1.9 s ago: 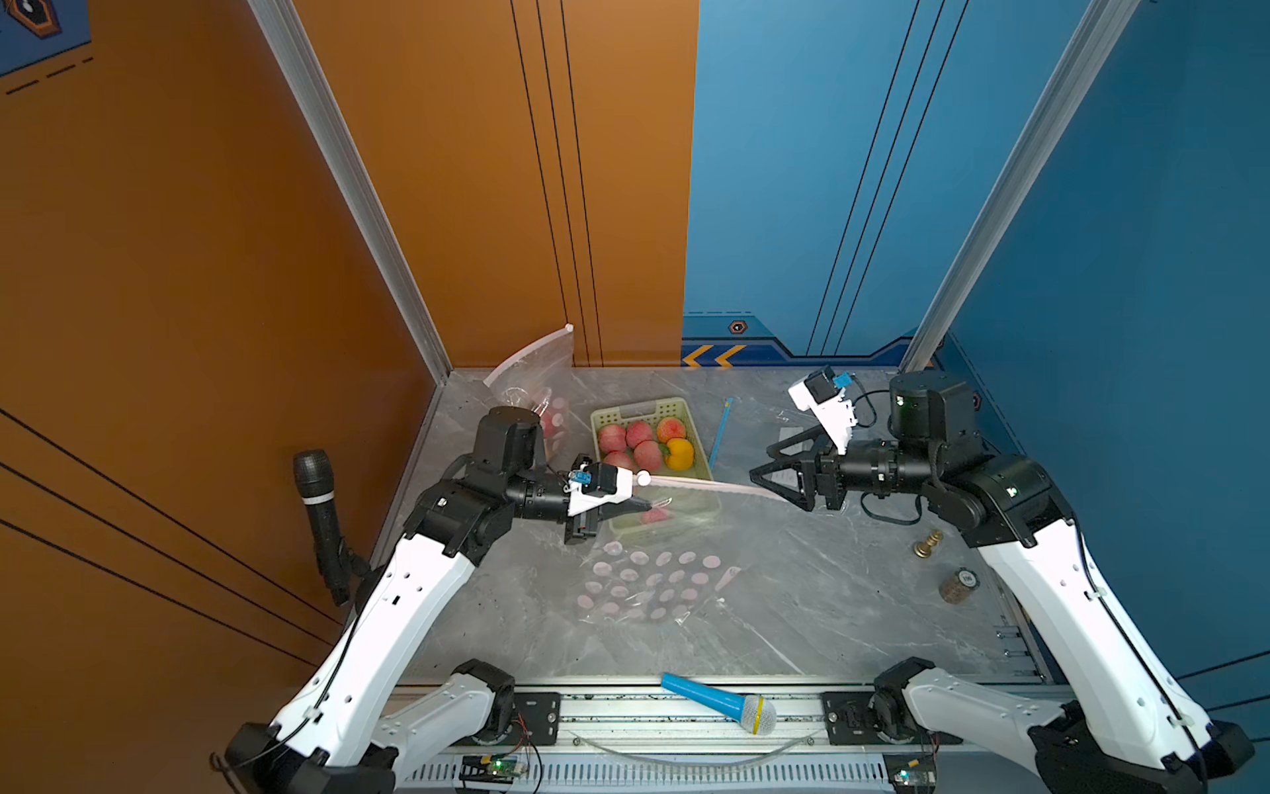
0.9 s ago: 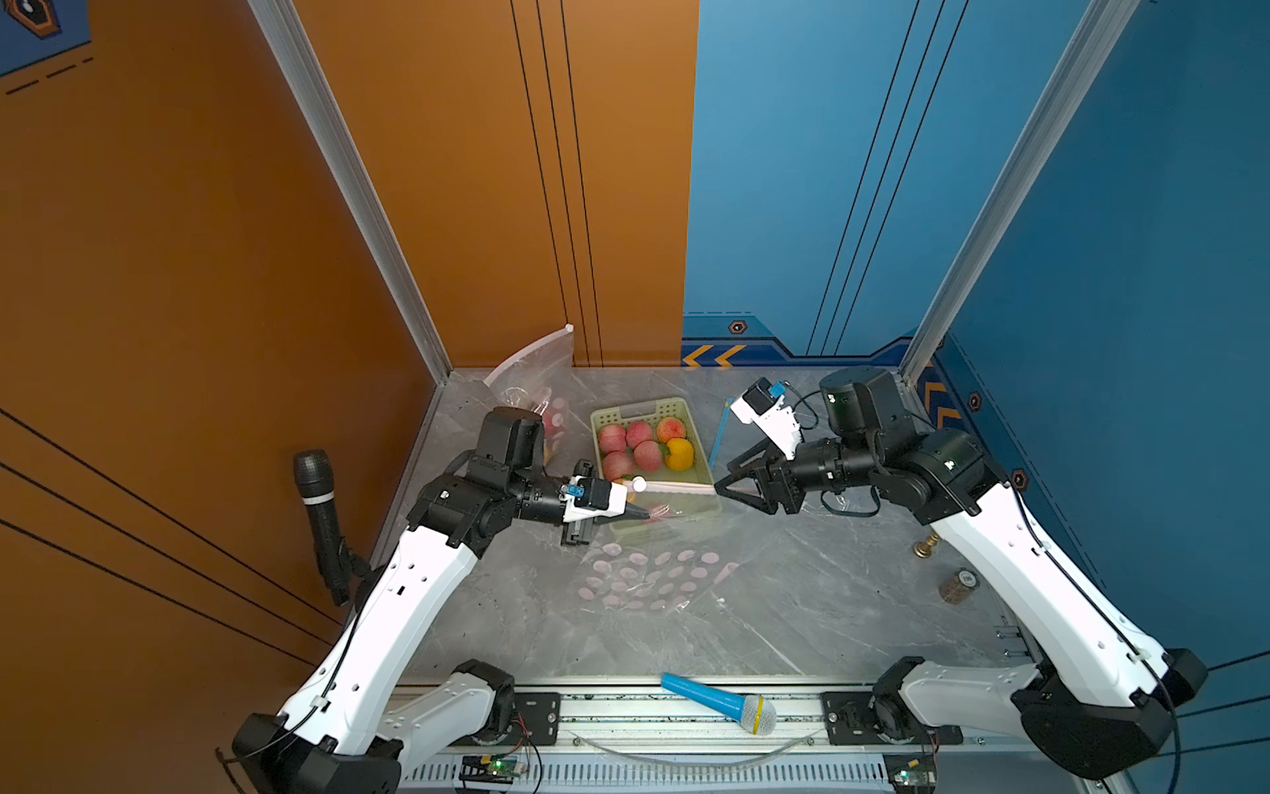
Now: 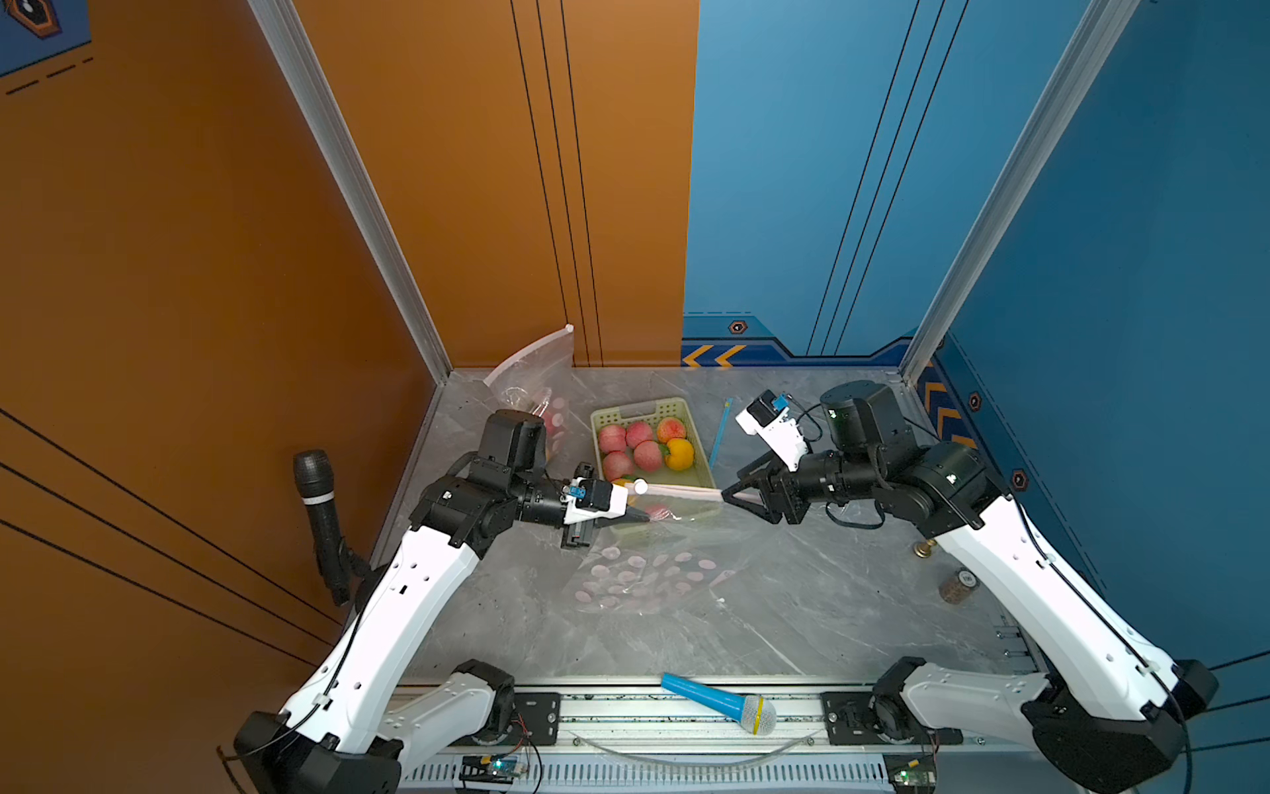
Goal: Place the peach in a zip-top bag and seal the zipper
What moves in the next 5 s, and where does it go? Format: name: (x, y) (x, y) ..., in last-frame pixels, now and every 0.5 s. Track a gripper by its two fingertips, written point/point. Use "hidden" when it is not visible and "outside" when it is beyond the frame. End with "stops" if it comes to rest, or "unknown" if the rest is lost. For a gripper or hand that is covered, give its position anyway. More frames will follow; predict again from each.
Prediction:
clear zip-top bag with pink dots: (661, 548) (657, 546) (651, 514) (612, 465) (608, 471) (614, 492) (615, 496) (609, 488) (609, 488) (604, 495) (603, 496)
robot's left gripper: (648, 519)/(647, 519) (648, 516)/(648, 517) (617, 449)/(629, 477) (495, 388)/(544, 402) (546, 462)/(586, 457) (592, 477)/(634, 471) (598, 474)/(629, 469) (614, 464)/(618, 464) (619, 462)/(620, 462) (623, 473)/(623, 473) (625, 478)/(625, 478)
robot's right gripper: (724, 497)/(739, 478) (720, 509)/(726, 499) (684, 509)/(685, 508) (632, 442)/(632, 441) (624, 478)/(625, 477) (627, 498)/(629, 498) (626, 506)/(627, 506) (629, 503)/(630, 502) (621, 499)/(630, 493) (626, 462)/(639, 458) (622, 459)/(631, 458)

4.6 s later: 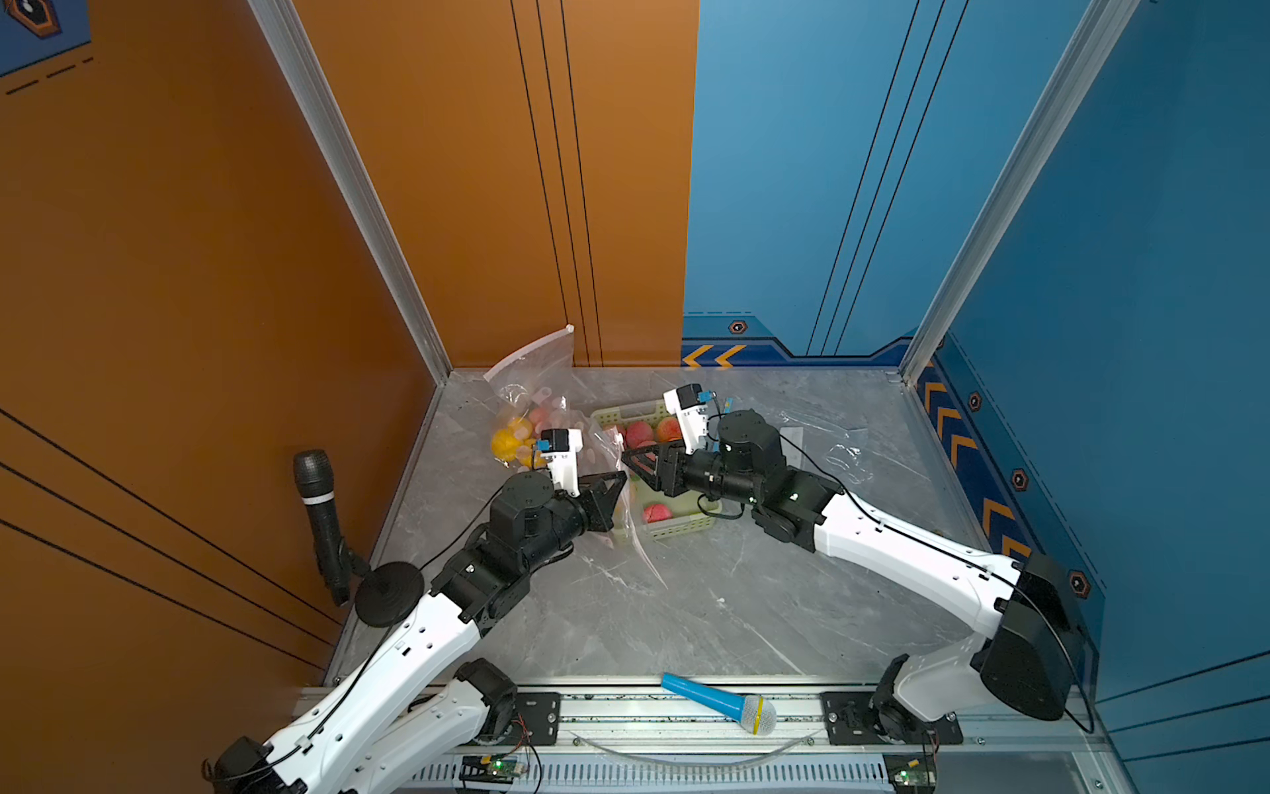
clear zip-top bag with pink dots: (603, 496) (602, 496) (602, 496) (600, 499) (606, 500) (610, 506) (610, 514) (611, 516) (601, 526) (591, 526) (587, 520)
robot's left gripper: (623, 475)/(624, 475) (625, 478)/(625, 478) (626, 478)/(626, 478) (624, 480)/(625, 480) (584, 481)/(605, 480) (625, 489)/(646, 493) (624, 487)/(632, 488) (633, 487)/(634, 487) (612, 489)/(612, 489) (612, 491)/(613, 491) (580, 488)/(581, 488)
robot's right gripper: (623, 457)/(636, 454) (621, 459)/(629, 458) (617, 462)/(624, 462) (622, 463)/(623, 463) (643, 452)/(644, 452) (640, 461)/(641, 461) (639, 462)/(640, 462) (637, 463)/(638, 463) (648, 472)/(660, 467) (614, 484)/(647, 473) (636, 495)/(671, 484)

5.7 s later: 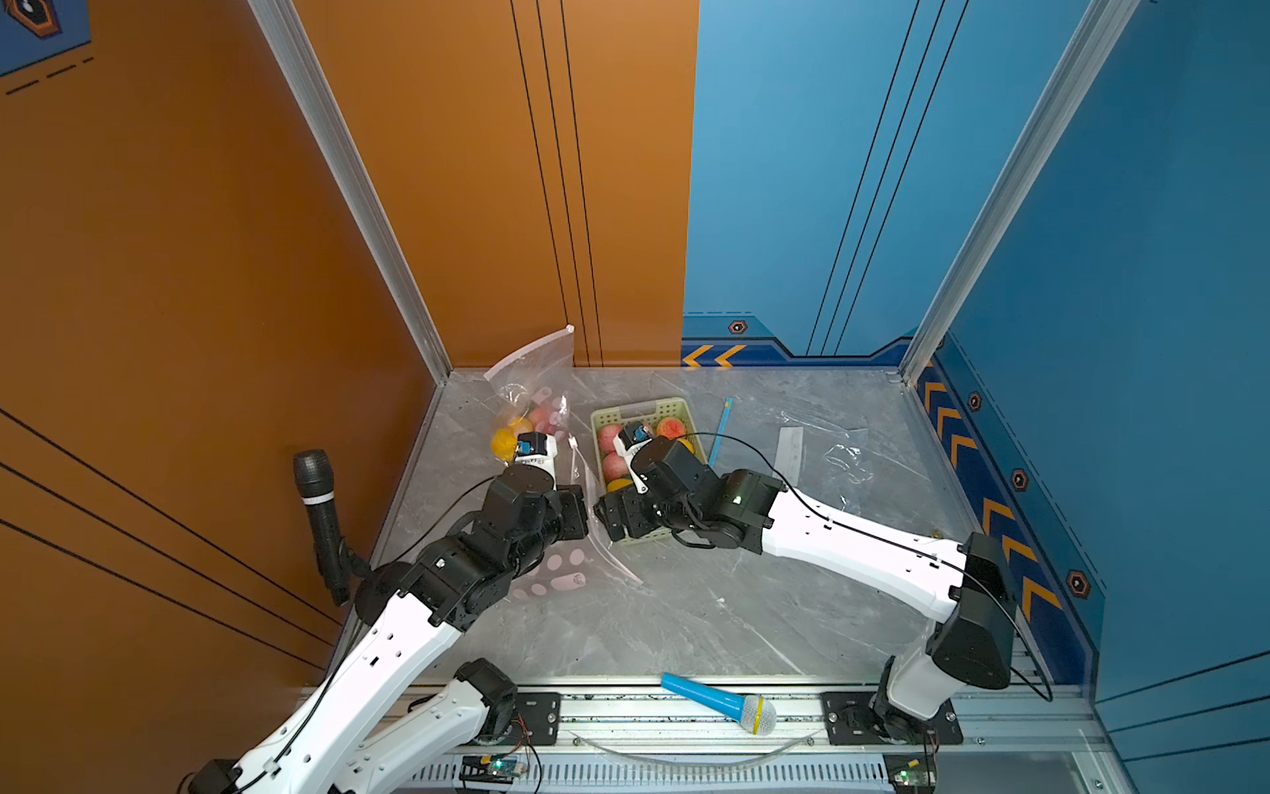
robot's left gripper: (579, 490)/(580, 490) (580, 492)/(580, 492) (576, 490)/(576, 490) (576, 490)/(577, 490) (579, 500)/(580, 500) (579, 499)/(580, 499) (578, 510)/(579, 510) (576, 516)/(576, 516) (581, 513)/(582, 513) (567, 507)/(568, 506) (557, 504)/(557, 504)
robot's right gripper: (597, 509)/(643, 489) (586, 516)/(633, 497) (584, 535)/(629, 512) (602, 538)/(642, 515) (620, 522)/(646, 504) (624, 531)/(625, 529) (648, 506)/(650, 506) (642, 508)/(657, 505) (602, 514)/(634, 498) (621, 520)/(650, 507) (599, 509)/(633, 494)

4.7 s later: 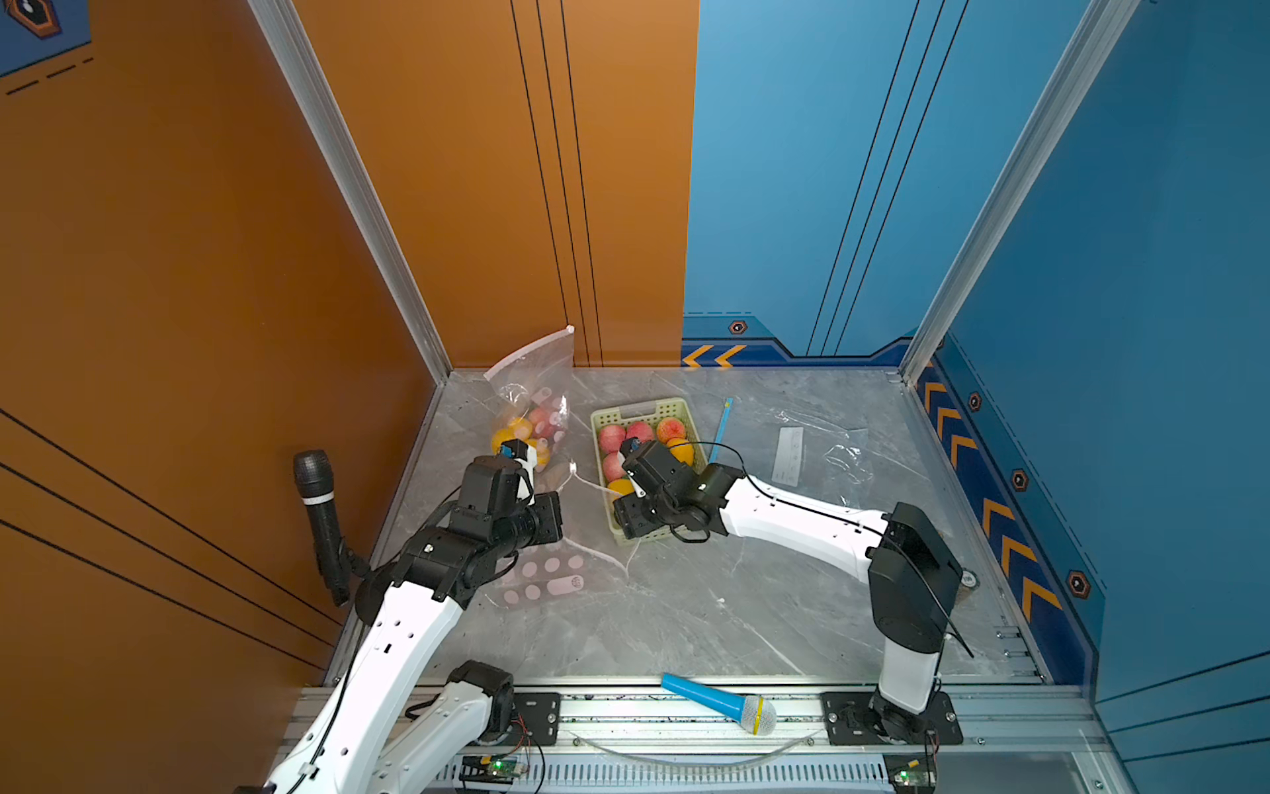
red-pink peach: hidden (657, 512) (661, 512) (663, 520) (631, 515) (600, 509) (595, 515) (598, 524) (601, 532) (595, 529) (591, 529)
robot's left gripper: (558, 508)/(558, 508) (557, 500)/(557, 500) (558, 495)/(558, 495) (558, 494)/(559, 494) (562, 497)/(562, 497) (578, 499)/(579, 499) (579, 499)/(580, 499) (581, 495)/(581, 495) (572, 494)/(572, 494) (563, 492)/(563, 492) (558, 492)/(559, 492)
robot's right gripper: (616, 518)/(648, 503) (615, 476)/(646, 466) (643, 515)/(679, 501) (646, 530)/(674, 518) (650, 510)/(665, 503) (597, 503)/(612, 495) (587, 510)/(603, 502) (579, 519)/(615, 499) (617, 464)/(650, 453) (627, 500)/(661, 495) (615, 509)/(646, 503)

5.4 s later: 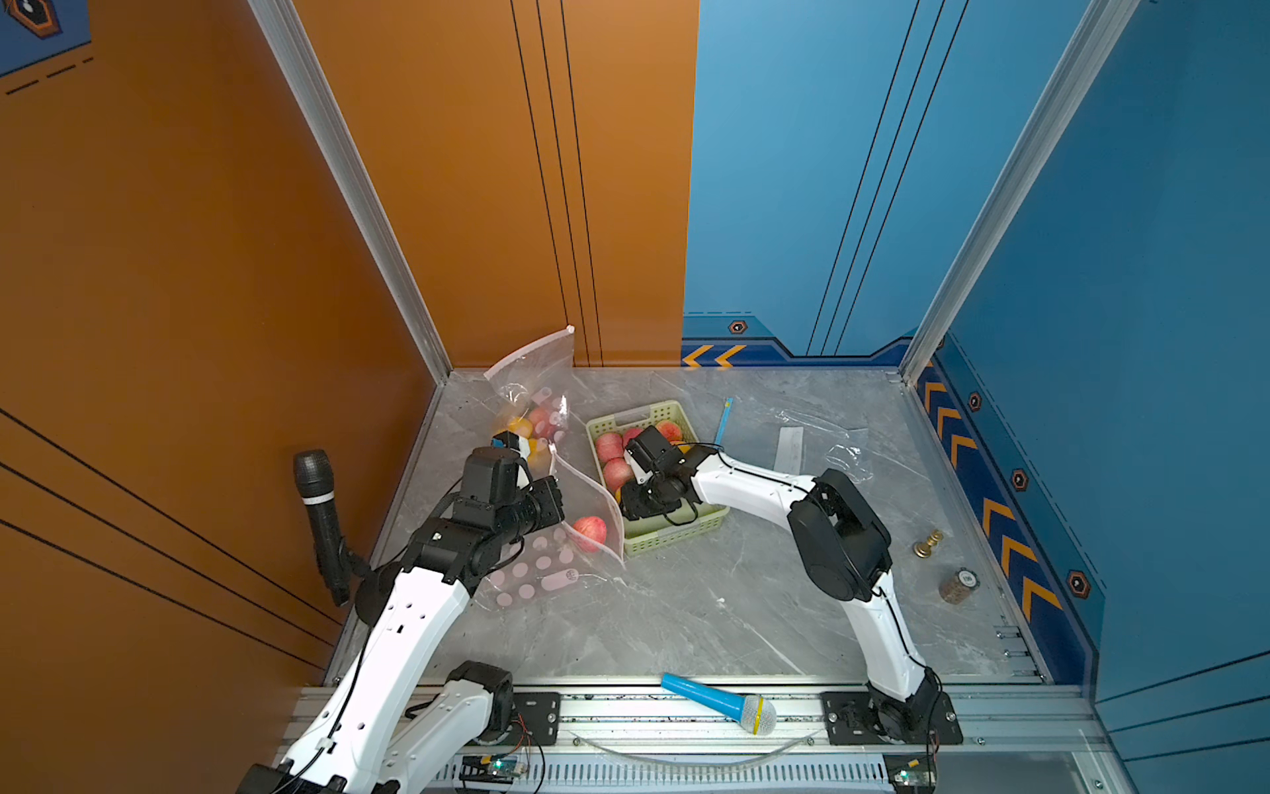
red-pink peach: (589, 530) (593, 534) (596, 537) (598, 541) (592, 546) (587, 554) stops
yellow peach: (629, 500) (618, 498) (608, 496) (599, 501) (597, 529) stops
pink peach: (617, 474) hidden hidden hidden hidden (622, 486) (620, 483) (619, 487) (609, 488) (599, 489) (590, 492)
robot's right gripper: (622, 511)/(644, 506) (638, 491)/(659, 486) (604, 504)/(626, 493) (593, 519)/(622, 503) (596, 507)/(630, 489) (637, 459)/(667, 453) (617, 491)/(649, 484) (614, 498)/(639, 495) (630, 492)/(648, 490) (604, 492)/(622, 486) (588, 517)/(605, 509)

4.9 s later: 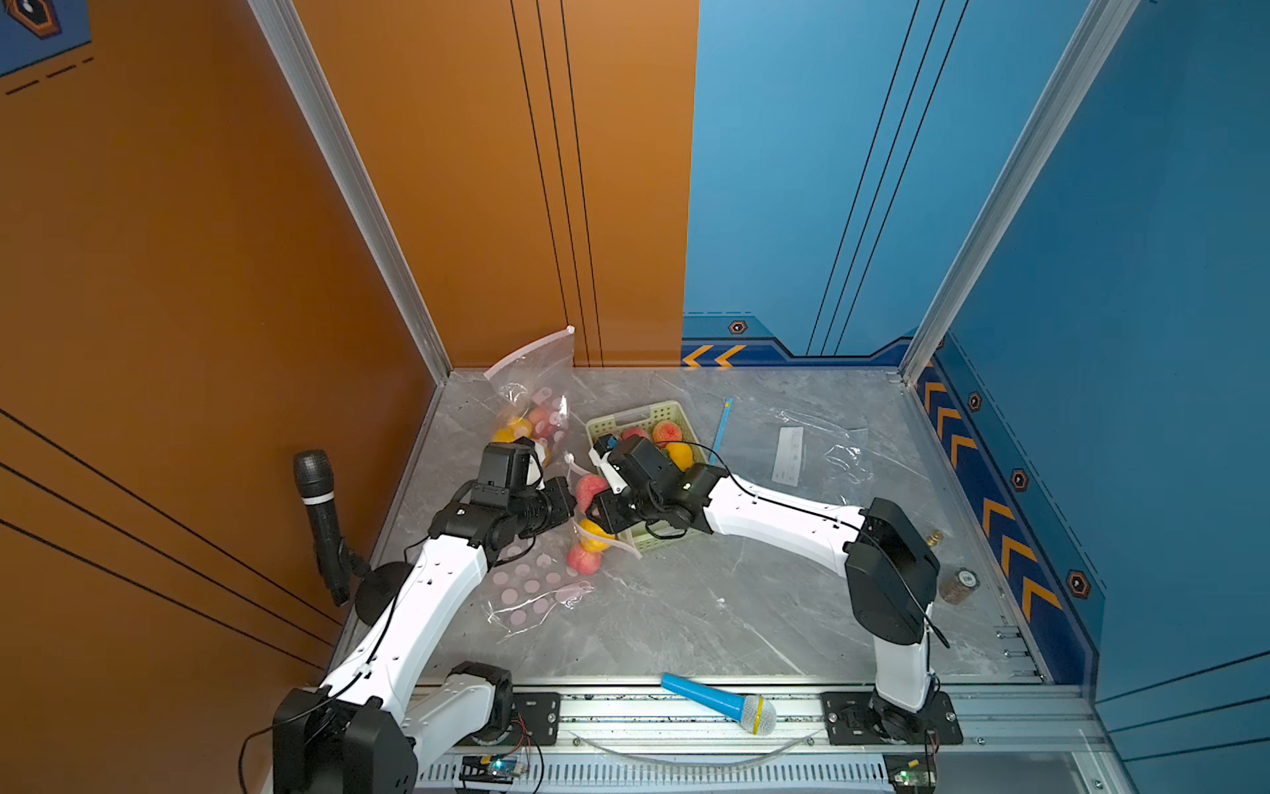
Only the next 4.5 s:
clear zip-top bag with pink dots: (556, 552) (551, 551) (553, 543) (556, 542) (554, 543) (560, 535) (566, 504) (543, 497) (569, 514) (575, 506)
red-pink peach: (583, 560) (570, 563) (563, 561) (563, 560) (565, 560) (567, 550) (548, 525) (511, 539) (550, 543) (548, 538)
yellow peach: (595, 534) (590, 543) (589, 546) (589, 546) (591, 545) (592, 535) (576, 513) (541, 535) (575, 551) (577, 542)
pink peach: (591, 490) (591, 499) (595, 508) (597, 512) (596, 510) (588, 502) (549, 489) (520, 520) (562, 550) (562, 570)
robot's left gripper: (576, 502)/(576, 501) (578, 499)/(579, 499) (580, 498)/(580, 498) (580, 497)/(580, 497) (580, 497)/(580, 497) (573, 497)/(573, 497) (544, 481)/(544, 481) (512, 446)/(513, 446) (527, 472)/(527, 472) (559, 456)/(560, 456)
robot's right gripper: (589, 514)/(605, 507) (585, 530)/(610, 515) (595, 517)/(625, 501) (622, 534)/(639, 530) (618, 536)/(632, 533) (618, 526)/(619, 526) (622, 496)/(624, 496) (594, 494)/(595, 493) (608, 488)/(622, 483) (661, 432)/(683, 427)

